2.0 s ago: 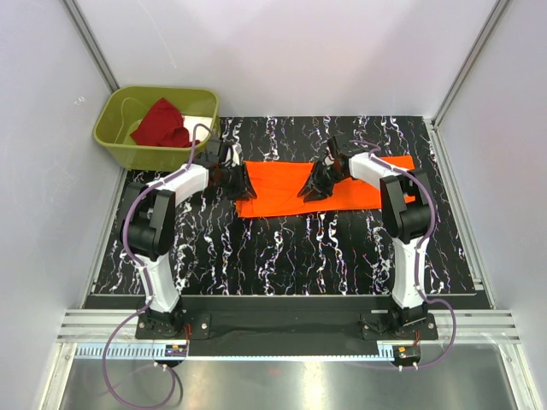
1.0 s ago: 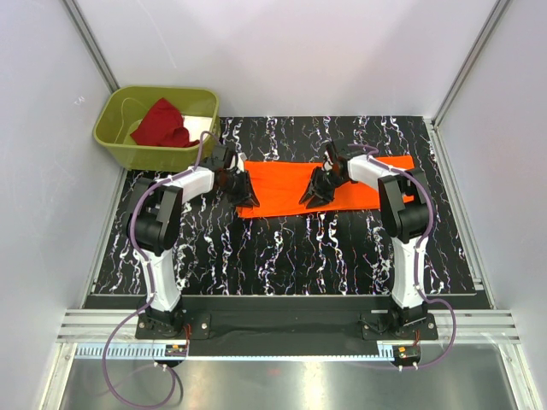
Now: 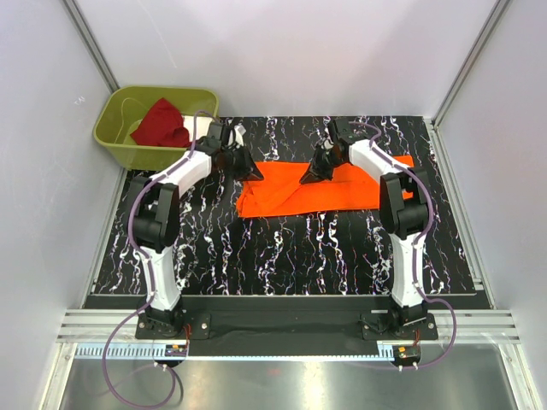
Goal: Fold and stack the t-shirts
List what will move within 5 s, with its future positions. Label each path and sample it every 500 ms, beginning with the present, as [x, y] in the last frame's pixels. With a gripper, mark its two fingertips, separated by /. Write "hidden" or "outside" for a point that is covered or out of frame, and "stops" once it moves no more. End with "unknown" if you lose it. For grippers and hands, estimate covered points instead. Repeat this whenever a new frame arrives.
robot's left gripper: [261, 178]/[262, 177] [257, 182]/[261, 179] [254, 198]/[256, 197] [249, 204]/[250, 204] [248, 204]/[249, 203] [248, 202]/[249, 202] [248, 202]/[249, 202] [247, 201]/[249, 201] [249, 195]/[252, 194] stops
robot's right gripper: [301, 182]/[301, 182] [302, 177]/[302, 177] [301, 175]/[309, 182] [276, 196]/[280, 200] [271, 202]/[277, 208] [272, 206]/[274, 209] [269, 194]/[269, 194] [283, 153]/[289, 159] [303, 168]/[311, 174] [299, 170]/[306, 175] [296, 170]/[300, 173]

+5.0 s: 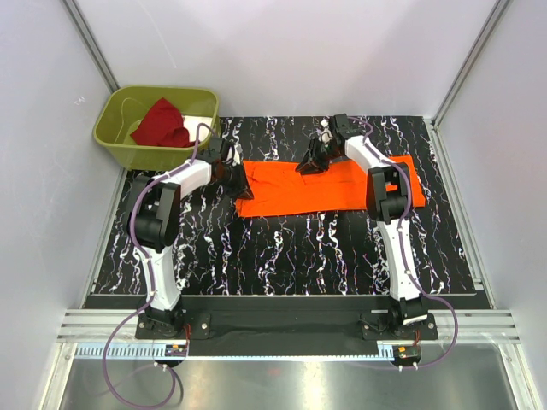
robot's left gripper: [250, 197]/[253, 197] [249, 202]/[251, 201] [247, 202]/[248, 202] [248, 191]/[255, 189] [263, 194]/[268, 193] [254, 194]/[258, 194] [247, 202]/[251, 202] [249, 170]/[253, 170] [231, 144]/[247, 147] [209, 160]/[226, 159] [207, 191]/[224, 191]
robot's right gripper: [296, 170]/[300, 173] [301, 170]/[301, 170] [305, 167]/[307, 168] [357, 157]/[370, 165] [405, 196]/[407, 197] [411, 203]/[411, 203] [410, 217]/[410, 217] [391, 240]/[393, 242] [368, 220]/[384, 232] [311, 154]/[335, 155] [279, 161]/[299, 152]

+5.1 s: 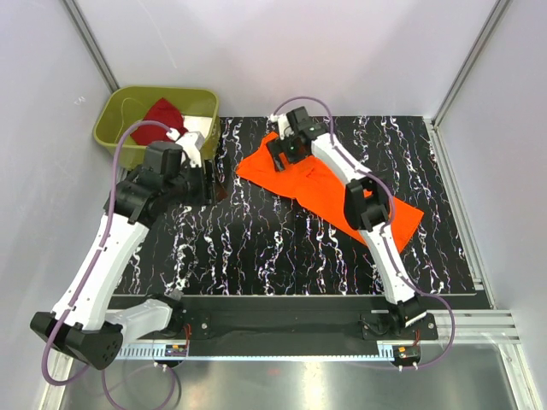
orange t-shirt: [331, 194] [334, 190] [347, 191] [347, 191] [347, 191] [326, 208] [308, 218] [296, 222] stops
robot's left gripper: [210, 195]/[227, 195] [214, 201]/[230, 201] [217, 200]/[232, 198] [224, 198]/[239, 197] [228, 196]/[242, 195] [227, 198]/[241, 197] [219, 227]/[234, 225] [239, 278]/[252, 274] [255, 287]/[266, 283] [253, 293]/[266, 288] [258, 295]/[263, 293]
robot's right gripper: [275, 169]/[295, 159] [278, 163]/[299, 154] [308, 149]/[332, 148] [357, 185]/[358, 186] [358, 230]/[358, 230] [328, 239]/[328, 239] [260, 254]/[262, 254] [304, 270]/[323, 274] [328, 294]/[342, 302] [323, 294]/[335, 302] [321, 295]/[333, 302]

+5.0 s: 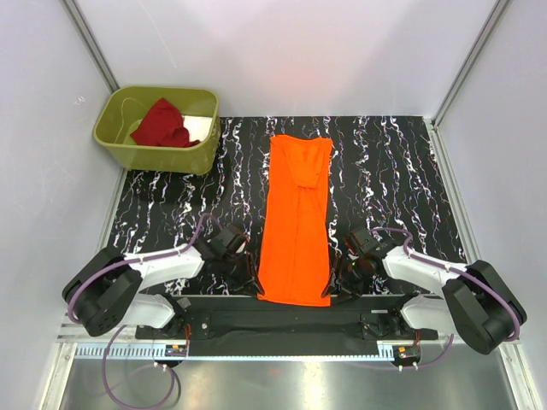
orange t-shirt: [296, 222] [294, 226] [294, 226] [294, 226] [294, 222] [295, 215] [296, 204] [296, 196] stops
robot's left gripper: [258, 295]/[263, 293] [252, 305]/[258, 303] [250, 306]/[258, 303] [250, 306]/[259, 303] [254, 303]/[254, 303] [273, 268]/[273, 268] [267, 233]/[267, 233] [268, 211]/[268, 211] [267, 200]/[267, 200] [267, 201]/[269, 200] [247, 194]/[261, 190]
robot's right gripper: [321, 295]/[333, 302] [323, 300]/[331, 305] [321, 299]/[328, 304] [321, 300]/[330, 306] [324, 300]/[324, 300] [321, 280]/[321, 280] [324, 241]/[324, 241] [325, 212]/[325, 212] [325, 204]/[325, 204] [325, 201]/[326, 202] [324, 197]/[334, 203]

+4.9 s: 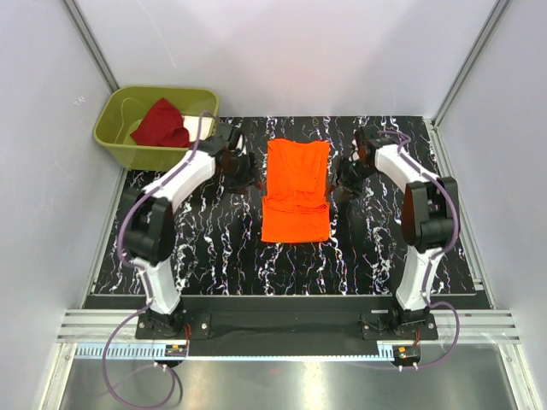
robot's left gripper: [248, 193]/[263, 189] [251, 227]/[260, 225] [250, 225]/[259, 223] [249, 224]/[259, 222] [255, 230]/[266, 227] [257, 235]/[265, 232] [259, 236]/[267, 233] [267, 235]/[267, 235] stops
robot's right gripper: [325, 194]/[336, 201] [289, 218]/[302, 221] [293, 208]/[306, 211] [290, 178]/[304, 180] [316, 211]/[331, 213] [320, 234]/[329, 236] [323, 235]/[330, 237] [326, 235]/[327, 235] [333, 232]/[335, 232] [330, 242]/[338, 243] [321, 238]/[333, 241]

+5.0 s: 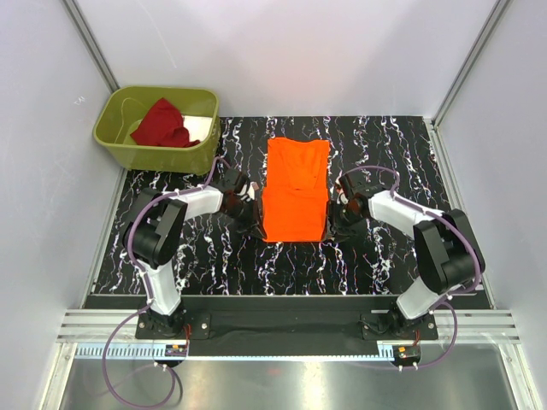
orange t-shirt: [297, 191] [297, 194] [299, 207] [301, 208] [301, 205] [302, 205] [303, 205] stops
robot's left gripper: [265, 238]/[266, 237] [265, 241]/[265, 241] [255, 259]/[265, 257] [278, 222]/[280, 221] [275, 215]/[278, 214] [279, 228]/[280, 228] [274, 255]/[274, 255] [257, 260]/[270, 256] [264, 259]/[274, 250] [271, 262]/[282, 251] [277, 259]/[282, 252]
robot's right gripper: [321, 239]/[333, 241] [329, 247]/[329, 247] [331, 263]/[341, 266] [316, 215]/[316, 215] [319, 207]/[319, 207] [318, 210]/[319, 210] [319, 254]/[319, 254] [331, 246]/[344, 257] [336, 252]/[350, 266] stops

